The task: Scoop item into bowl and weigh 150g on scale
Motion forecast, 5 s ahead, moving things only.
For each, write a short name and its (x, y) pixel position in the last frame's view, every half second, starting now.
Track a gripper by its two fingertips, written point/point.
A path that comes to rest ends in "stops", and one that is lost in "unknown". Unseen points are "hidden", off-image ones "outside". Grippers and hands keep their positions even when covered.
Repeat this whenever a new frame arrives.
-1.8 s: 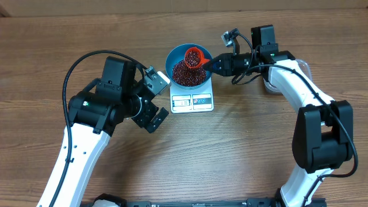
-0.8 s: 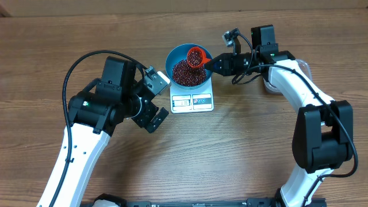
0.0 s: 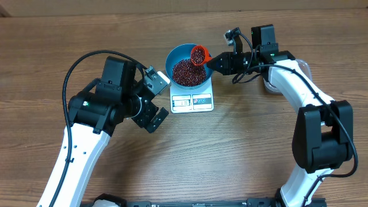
orange measuring scoop: (201, 56) (201, 56) (198, 58) (194, 61) (197, 58) (200, 56) (201, 53) (200, 52) (198, 47) (275, 48) (291, 66)
robot's right gripper: (208, 64)/(208, 64) (209, 64)/(209, 64) (210, 66)/(210, 66) (201, 70)/(201, 69) (204, 68)/(204, 68) (206, 65)/(206, 65) (210, 60)/(210, 60) (207, 64)/(207, 64) (204, 61)/(204, 61) (278, 60)/(278, 60) (293, 75)/(293, 75)

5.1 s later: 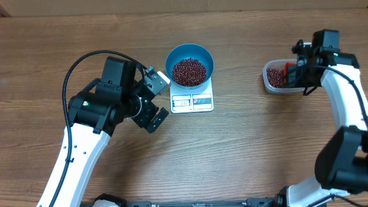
orange measuring scoop: (290, 71) (290, 71) (283, 74) (286, 76) (288, 74) (285, 68) (262, 61) (229, 60) (203, 62) (194, 60) (200, 55)
robot's right gripper: (291, 80)/(291, 80) (292, 80)/(292, 80) (278, 85)/(278, 85) (288, 83)/(288, 83) (293, 82)/(293, 82) (290, 76)/(290, 76) (270, 69)/(270, 69) (233, 71)/(233, 71) (205, 69)/(205, 69) (203, 68)/(203, 68) (208, 63)/(208, 63)

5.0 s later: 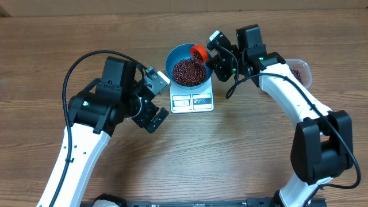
orange measuring scoop: (200, 55) (196, 50) (194, 51) (187, 55) (193, 55) (209, 53) (286, 54) (295, 57) (268, 56) (233, 54) (198, 51)
robot's right gripper: (208, 63)/(208, 63) (205, 60)/(205, 60) (203, 61)/(203, 61) (195, 65)/(196, 65) (200, 64)/(200, 64) (212, 61)/(212, 61) (288, 64)/(289, 64) (296, 71)/(296, 71) (291, 68)/(291, 68) (223, 59)/(223, 59) (201, 63)/(201, 62)

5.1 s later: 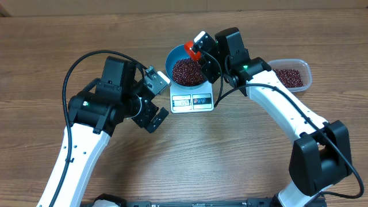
orange measuring scoop: (193, 51) (192, 55) (189, 65) (186, 70) (191, 67) (195, 63) (197, 58) (199, 54) (200, 52) (201, 50) (200, 49)
robot's right gripper: (201, 61)/(201, 61) (200, 64)/(200, 64) (197, 72)/(197, 72) (191, 80)/(191, 80) (200, 74)/(200, 74) (207, 70)/(207, 70) (212, 69)/(212, 69) (206, 64)/(206, 64) (206, 63)/(206, 63) (206, 60)/(206, 60) (206, 60)/(206, 60)

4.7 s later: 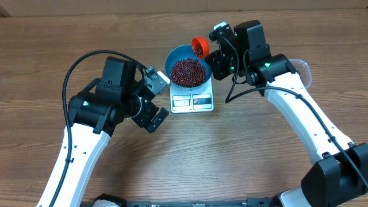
orange measuring scoop: (202, 48) (198, 50) (197, 50) (213, 48) (230, 47) (284, 58) hidden (291, 59) (269, 41) (220, 50) (195, 56)
robot's right gripper: (207, 59)/(207, 59) (205, 60)/(205, 60) (204, 61)/(204, 61) (204, 61)/(204, 61) (231, 57)/(231, 57) (293, 69)/(293, 69) (302, 73)/(302, 73) (290, 72)/(290, 72) (263, 54)/(263, 54) (227, 58)/(227, 58) (201, 67)/(201, 67)

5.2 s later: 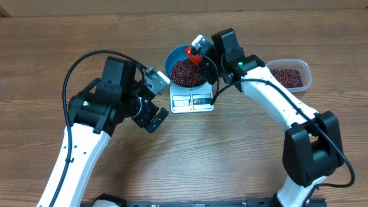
orange measuring scoop: (193, 56) (190, 66) (181, 70) (187, 67) (190, 63) (191, 63) (193, 60) (196, 55) stops
robot's right gripper: (202, 64)/(202, 64) (196, 74)/(197, 74) (188, 76)/(188, 76) (194, 74)/(194, 74) (197, 71)/(197, 71) (197, 72)/(197, 72) (201, 65)/(201, 65) stops

